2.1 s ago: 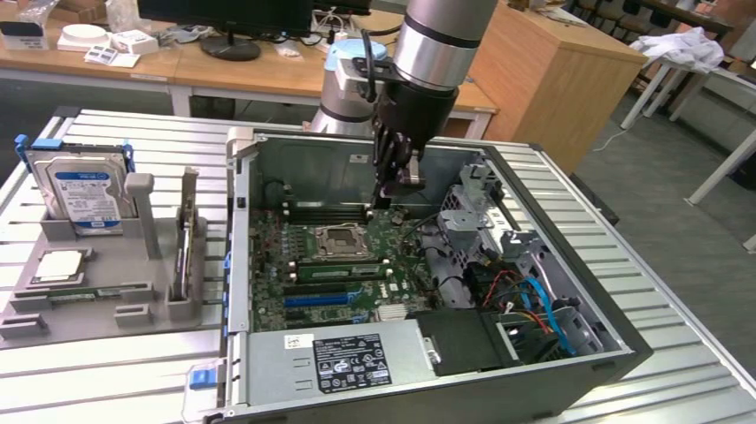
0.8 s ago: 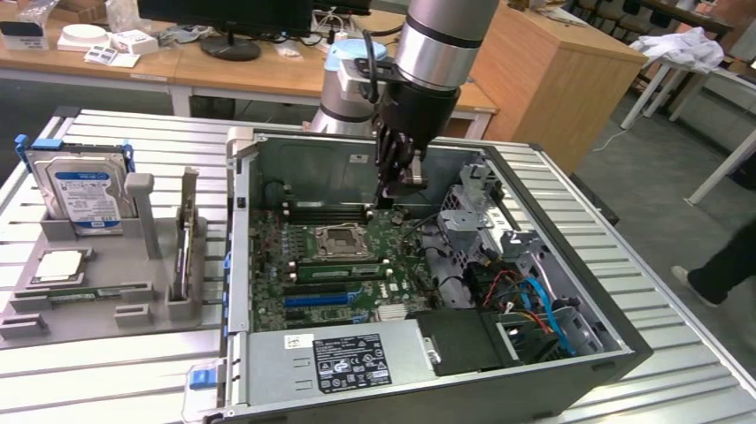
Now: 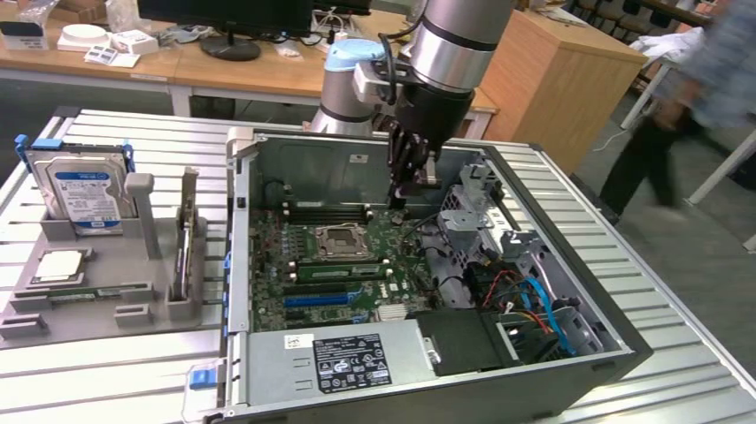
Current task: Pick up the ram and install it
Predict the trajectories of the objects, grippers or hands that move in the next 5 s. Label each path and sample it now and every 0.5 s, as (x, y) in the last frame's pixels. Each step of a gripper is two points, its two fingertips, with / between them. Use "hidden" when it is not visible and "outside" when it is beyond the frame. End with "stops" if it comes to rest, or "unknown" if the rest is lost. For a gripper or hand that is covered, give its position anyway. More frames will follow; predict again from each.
gripper: (393, 206)/(394, 206) (394, 207)/(394, 208) (392, 214)/(392, 214) (392, 214)/(392, 214) (390, 218)/(391, 218) (389, 222)/(389, 223) (387, 226)/(387, 227) (387, 229)/(387, 229) stops

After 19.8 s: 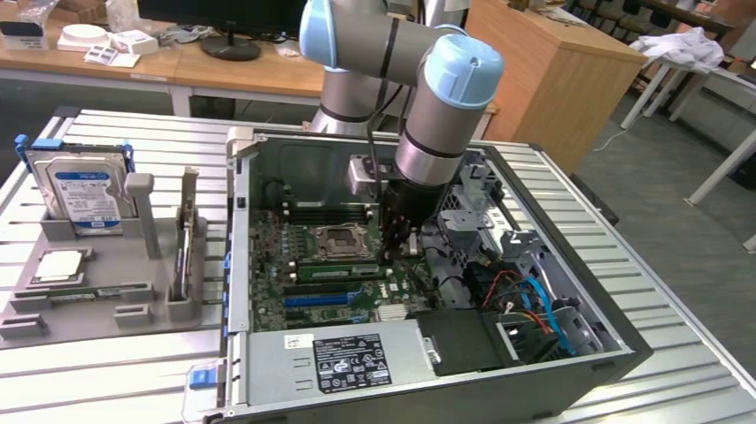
gripper: (383, 263)/(383, 264) (383, 264)/(383, 264) (383, 265)/(383, 265) (383, 265)/(383, 265) (383, 265)/(383, 265) (383, 264)/(383, 264) (386, 257)/(386, 258) (387, 253)/(387, 253) (387, 252)/(387, 253) (376, 253)/(376, 253) (365, 253)/(365, 253)

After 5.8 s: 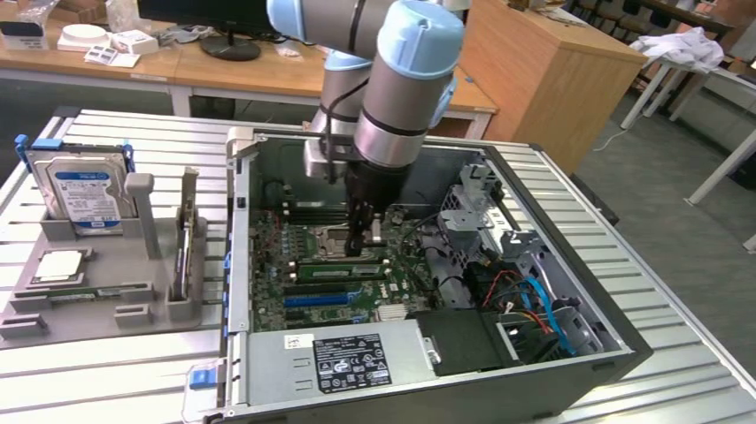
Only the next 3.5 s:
gripper: (351, 254)/(351, 254) (343, 254)/(343, 254) (338, 254)/(338, 254) (332, 254)/(332, 255) (330, 254)/(330, 255) stops

